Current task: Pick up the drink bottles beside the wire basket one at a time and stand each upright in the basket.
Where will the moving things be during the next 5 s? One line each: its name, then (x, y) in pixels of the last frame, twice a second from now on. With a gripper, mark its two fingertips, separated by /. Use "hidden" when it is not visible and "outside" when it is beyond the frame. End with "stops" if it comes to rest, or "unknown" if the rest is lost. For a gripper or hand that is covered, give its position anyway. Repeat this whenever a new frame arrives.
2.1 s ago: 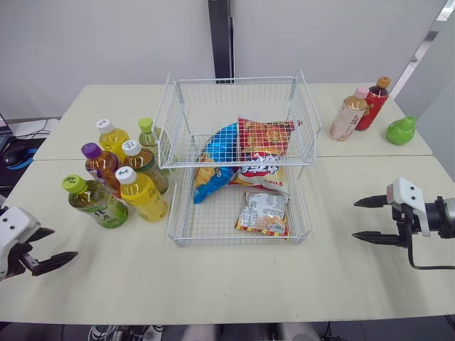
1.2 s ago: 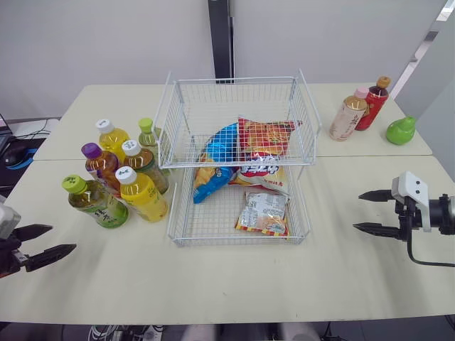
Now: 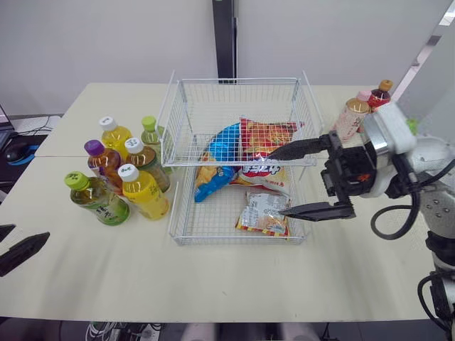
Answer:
green tea bottle with green cap: (97, 203) (97, 203) (97, 203) (87, 182) (56, 118) (163, 52) (253, 62) (270, 74) stops
yellow pear drink bottle with green label stripe: (117, 146) (116, 145) (114, 144) (114, 144) (114, 144) (110, 143) hidden (108, 142) (109, 142) (112, 141) (114, 140)
left gripper: (16, 226)/(50, 233) (37, 181)/(72, 187) (61, 170)/(91, 176) (65, 148)/(81, 152) (29, 69)/(46, 77) (159, 13)/(176, 15) (264, 13)/(275, 19) (281, 23)/(297, 39) (226, 53)/(251, 70) (122, 114)/(152, 121) (18, 174)/(53, 173)
right gripper: (267, 157)/(278, 212) (265, 162)/(275, 216) (267, 163)/(277, 217) (273, 156)/(281, 209) (292, 135)/(294, 186) (311, 131)/(304, 177) (332, 118)/(313, 160) (340, 116)/(315, 155) (322, 122)/(303, 164) (291, 129)/(281, 174) (261, 135)/(260, 183)

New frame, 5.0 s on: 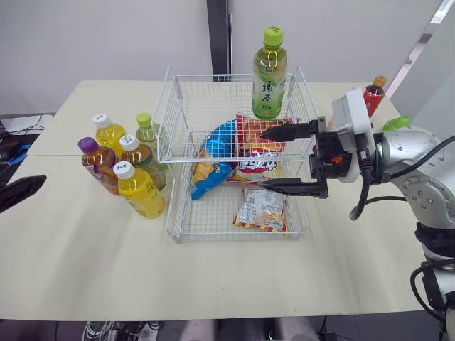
green tea bottle with green cap: (270, 75) (268, 76) (265, 76) (264, 76) (264, 76) (264, 76) (264, 76) (256, 73) stops
iced tea bottle with purple cap: (104, 167) (102, 168) (100, 168) (99, 168) (94, 173) (111, 118) (144, 20) (210, 66) (218, 73) (215, 74) (220, 75)
yellow pear drink bottle with green label stripe: (114, 140) (112, 140) (110, 141) (109, 141) (109, 141) (107, 141) (105, 141) (99, 142) hidden (97, 143) (102, 141)
yellow juice bottle with white cap: (141, 191) (139, 192) (137, 192) (136, 193) (136, 193) (135, 193) stops
brown tea bottle with dark green label: (144, 164) (142, 164) (140, 165) (139, 165) (139, 165) (138, 165) (136, 166) stops
pale green bottle with lime cap: (153, 142) (151, 142) (149, 143) (148, 143) (148, 143) (147, 143) (145, 143) (139, 143) (140, 143) (138, 143) (142, 142)
left gripper: (11, 178)/(47, 176) (36, 161)/(71, 162) (62, 144)/(95, 148) (80, 134)/(107, 140) (80, 141)/(100, 144) (100, 90)/(116, 92) (135, 0)/(151, 0) (219, 16)/(232, 27) (216, 20)/(231, 29) (136, 17)/(160, 20) (18, 103)/(58, 116)
right gripper: (259, 136)/(258, 184) (255, 138)/(252, 187) (252, 141)/(247, 191) (251, 146)/(245, 196) (259, 146)/(252, 196) (277, 134)/(268, 183) (301, 117)/(289, 165) (308, 108)/(290, 154) (314, 108)/(294, 154) (306, 115)/(290, 162) (274, 122)/(265, 171)

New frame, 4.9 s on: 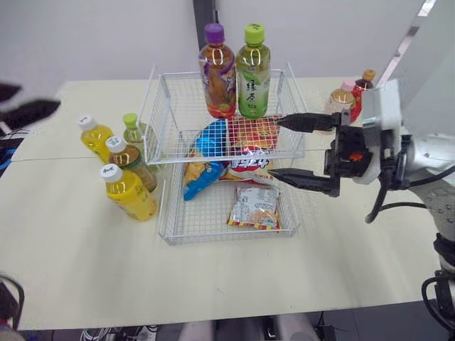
iced tea bottle with purple cap: (218, 75) (227, 76) (227, 76) (221, 75) (221, 75) (221, 75) (221, 75) (220, 75) stops
yellow pear drink bottle with green label stripe: (100, 142) (111, 139) (111, 139) (105, 141) (105, 141) (107, 115) (112, 52) (130, 27) (166, 61) (181, 74) (182, 75)
left gripper: (22, 87)/(61, 102) (0, 169)/(43, 169) (26, 145)/(63, 151) (70, 109)/(103, 116) (80, 112)/(108, 117) (88, 92)/(110, 95) (95, 35)/(115, 36) (117, 5)/(134, 9) (159, 19)/(176, 30) (175, 22)/(196, 38) (169, 20)/(194, 41)
right gripper: (276, 122)/(267, 171) (269, 119)/(258, 168) (272, 114)/(257, 159) (272, 115)/(256, 158) (271, 115)/(255, 157) (269, 118)/(254, 160) (264, 123)/(250, 166) (275, 118)/(259, 162) (310, 98)/(289, 143) (324, 91)/(302, 137) (321, 95)/(302, 141)

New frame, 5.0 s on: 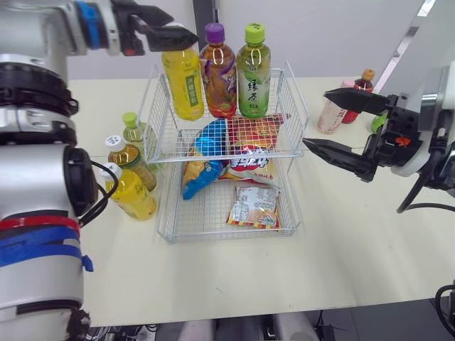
iced tea bottle with purple cap: (218, 74) (218, 74) (224, 75) (227, 76) (227, 76) (227, 76) (227, 76) (226, 76) (223, 75) stops
yellow pear drink bottle with green label stripe: (182, 75) (181, 76) (189, 77) (193, 77) (193, 77) (193, 77) (193, 77) (191, 77) (187, 76) stops
yellow juice bottle with white cap: (129, 193) (129, 193) (136, 190) (138, 189) (138, 189) (138, 189) (118, 171) (107, 121) (190, 79) (246, 88) (258, 96)
pale green bottle with lime cap: (140, 142) (140, 142) (147, 141) (149, 141) (149, 141) (149, 141) (149, 141) (148, 141) (145, 142) stops
left gripper: (174, 18)/(199, 38) (91, 48)/(117, 76) (60, 145)/(87, 167) (80, 161)/(115, 171) (100, 149)/(138, 154) (118, 157)/(148, 162) (102, 135)/(121, 141) (94, 71)/(114, 80) (193, 15)/(210, 24) (257, 31)/(272, 44) (270, 39)/(293, 64)
right gripper: (323, 94)/(302, 140) (303, 106)/(293, 156) (277, 121)/(281, 174) (265, 132)/(274, 187) (264, 135)/(274, 191) (265, 138)/(274, 193) (271, 132)/(278, 186) (287, 120)/(289, 171) (305, 114)/(299, 163) (321, 112)/(309, 158) (329, 116)/(314, 160)

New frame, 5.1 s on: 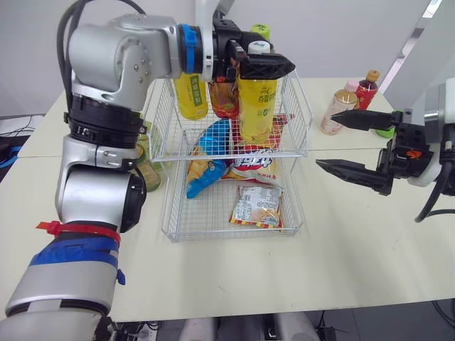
brown tea bottle with dark green label: (136, 165) (136, 165) (136, 165) (139, 164) (141, 163) (141, 163) (137, 165) (108, 124) (97, 63) (157, 79) (217, 94)
left gripper: (270, 38)/(296, 67) (197, 13)/(223, 39) (72, 33)/(108, 53) (38, 139)/(77, 148) (96, 132)/(131, 139) (120, 133)/(150, 139) (124, 134)/(142, 137) (89, 82)/(108, 84) (75, 7)/(96, 9) (149, 25)/(167, 33) (222, 43)/(237, 56)
right gripper: (330, 117)/(315, 161) (330, 105)/(315, 152) (316, 98)/(305, 149) (269, 124)/(268, 178) (263, 139)/(257, 190) (271, 144)/(265, 193) (273, 140)/(266, 190) (279, 130)/(273, 181) (293, 122)/(287, 172) (303, 114)/(293, 162) (314, 106)/(299, 152)

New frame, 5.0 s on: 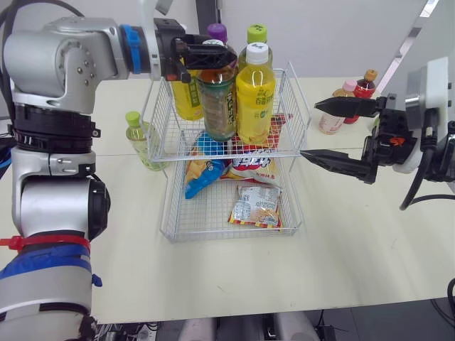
pale green bottle with lime cap: (145, 142) (145, 142) (145, 142) (146, 142) (148, 141) (149, 141) (149, 141) (149, 141) (136, 141) (97, 108) (68, 60)
left gripper: (222, 43)/(237, 56) (141, 63)/(166, 76) (59, 84)/(94, 96) (24, 107)/(62, 118) (56, 133)/(92, 144) (98, 119)/(128, 129) (127, 108)/(152, 118) (136, 110)/(155, 117) (122, 109)/(140, 115) (78, 64)/(98, 70) (43, 0)/(63, 6)
right gripper: (314, 106)/(299, 152) (299, 115)/(286, 162) (285, 123)/(273, 172) (273, 132)/(261, 182) (263, 142)/(251, 192) (262, 148)/(245, 195) (264, 150)/(246, 196) (264, 151)/(246, 198) (274, 144)/(256, 190) (280, 135)/(264, 181) (285, 125)/(273, 171)

